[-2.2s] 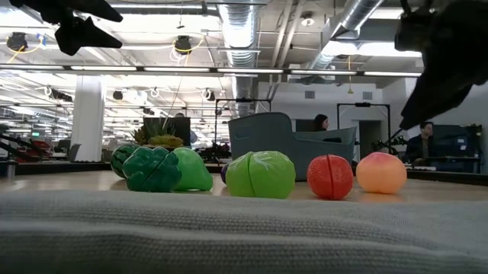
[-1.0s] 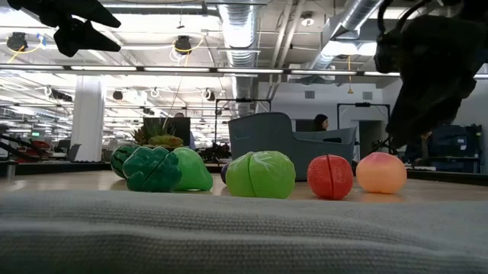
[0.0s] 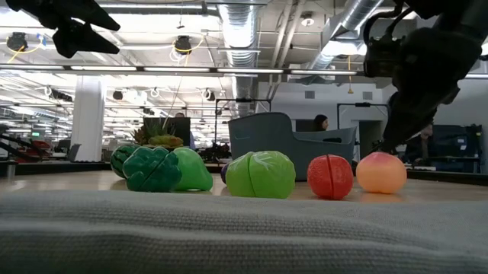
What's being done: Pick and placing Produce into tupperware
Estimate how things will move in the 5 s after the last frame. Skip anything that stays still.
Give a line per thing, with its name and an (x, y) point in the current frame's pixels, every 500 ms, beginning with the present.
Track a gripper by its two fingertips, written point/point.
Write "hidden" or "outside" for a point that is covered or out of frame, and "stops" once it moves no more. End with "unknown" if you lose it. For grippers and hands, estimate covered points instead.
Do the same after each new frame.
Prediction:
robot's right gripper: (385, 140)/(382, 151) (384, 134)/(377, 148) (377, 138)/(371, 147) (377, 138)/(371, 147) (378, 137)/(370, 147) (377, 137)/(370, 148) (379, 173)/(372, 176) (375, 184)/(369, 185) (373, 191)/(372, 190) stops

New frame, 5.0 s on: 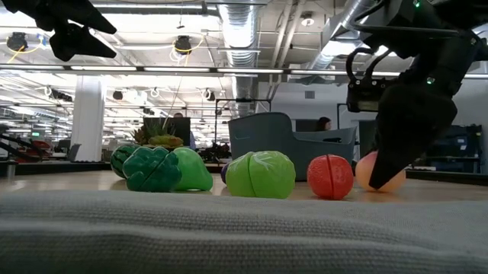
orange toy peach: (380, 171) (367, 124) (354, 77) (335, 53) (316, 69) (299, 100) (288, 116) hidden hidden hidden hidden
robot's right gripper: (374, 188)/(374, 189) (357, 133)/(361, 145) (337, 66)/(343, 92) (313, 38)/(322, 61) (304, 72)/(318, 87) (284, 102)/(300, 116) (261, 118)/(278, 130) (266, 132)/(284, 140) (263, 131)/(280, 139) (260, 129)/(281, 140) (264, 95)/(282, 106)

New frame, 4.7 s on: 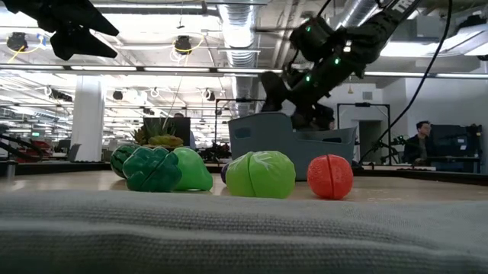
robot's left gripper: (117, 55)/(118, 35) (117, 55)/(118, 35) (117, 55)/(117, 35) (118, 53)/(118, 33) (116, 54)/(116, 30) (117, 58)/(118, 36) (117, 56)/(112, 38) (98, 50)/(83, 28) (94, 41)/(79, 14) stops
robot's right gripper: (257, 120)/(277, 130) (277, 83)/(292, 94) (317, 57)/(323, 77) (353, 43)/(345, 72) (357, 73)/(334, 96) (333, 78)/(335, 112) (299, 49)/(332, 97) (278, 77)/(327, 99) (272, 109)/(327, 122) (307, 115)/(368, 120) (283, 113)/(338, 122)

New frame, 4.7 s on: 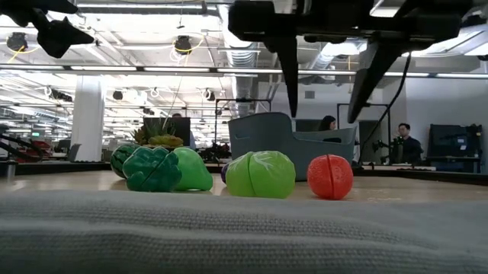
red toy lychee: (330, 177) (330, 177) (330, 177) (330, 177) (330, 177) (330, 177) (332, 177) (333, 177) (335, 177) (330, 177) (323, 153)
robot's right gripper: (297, 117)/(354, 122) (297, 117)/(354, 122) (301, 134)/(356, 136) (297, 142)/(354, 145) (292, 146)/(365, 147) (302, 169)/(377, 169) (300, 187)/(374, 189) (307, 187)/(365, 189) (313, 187)/(357, 189) (311, 187)/(354, 189) (305, 168)/(348, 173)

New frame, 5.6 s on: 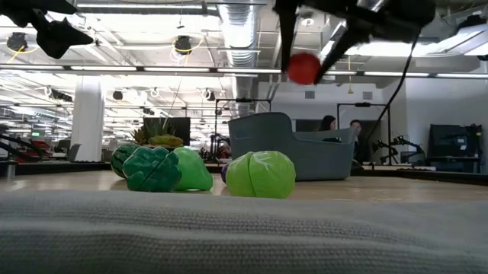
red toy lychee: (303, 68) (300, 41) (281, 31) (262, 22) (241, 16) (217, 25) (201, 27) (206, 39) (231, 50) (271, 71) (287, 94)
robot's left gripper: (93, 41)/(77, 14) (93, 41)/(77, 15) (95, 39)/(82, 11) (95, 37)/(81, 8) (96, 36)/(81, 7) (93, 35)/(77, 4) (93, 35)/(77, 3) (93, 36)/(78, 3) (97, 39)/(90, 8) (103, 37)/(99, 7) (106, 34)/(104, 4)
robot's right gripper: (284, 72)/(315, 83) (284, 43)/(310, 56) (292, 47)/(317, 56) (267, 23)/(290, 39) (223, 12)/(245, 30) (204, 23)/(225, 38) (190, 23)/(207, 38) (190, 35)/(205, 48) (218, 38)/(231, 48) (267, 71)/(279, 83) (274, 107)/(287, 118)

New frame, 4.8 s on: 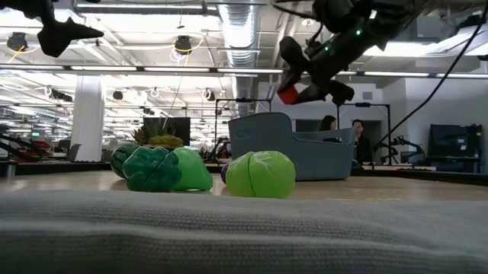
robot's left gripper: (105, 34)/(102, 4) (106, 35)/(104, 5) (106, 36)/(106, 7) (106, 36)/(106, 8) (106, 36)/(106, 8) (105, 39)/(105, 12) (104, 40)/(103, 13) (104, 40)/(102, 12) (103, 41)/(102, 13) stops
robot's right gripper: (277, 92)/(291, 103) (268, 118)/(282, 130) (267, 119)/(281, 131) (266, 118)/(281, 131) (253, 74)/(264, 89) (274, 45)/(285, 68) (261, 82)/(276, 101) (236, 125)/(255, 135) (237, 134)/(256, 141) (237, 134)/(254, 140) (249, 137)/(277, 151)

